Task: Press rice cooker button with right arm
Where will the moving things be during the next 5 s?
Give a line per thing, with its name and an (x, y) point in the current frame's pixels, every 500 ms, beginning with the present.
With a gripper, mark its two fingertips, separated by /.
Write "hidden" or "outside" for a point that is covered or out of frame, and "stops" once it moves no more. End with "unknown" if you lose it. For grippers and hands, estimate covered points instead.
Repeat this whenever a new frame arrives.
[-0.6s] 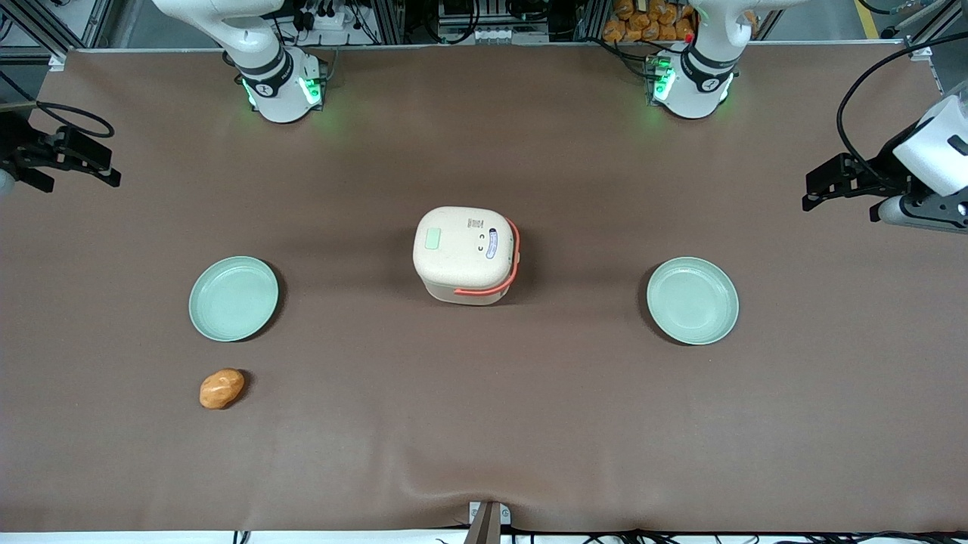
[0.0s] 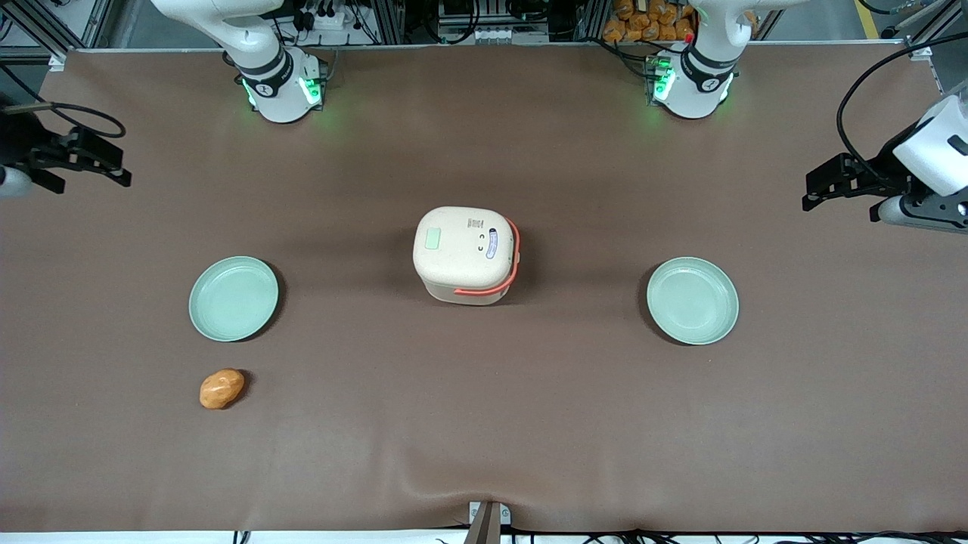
gripper: (68, 187)/(129, 181) (166, 195)/(221, 190) (351, 213)/(361, 213) (404, 232)/(404, 232) (422, 241)/(423, 241) (427, 238)/(428, 238) (429, 239)/(429, 239) (416, 238)/(419, 238) (292, 207)/(335, 208) (116, 193)/(177, 193) (28, 177)/(90, 174)

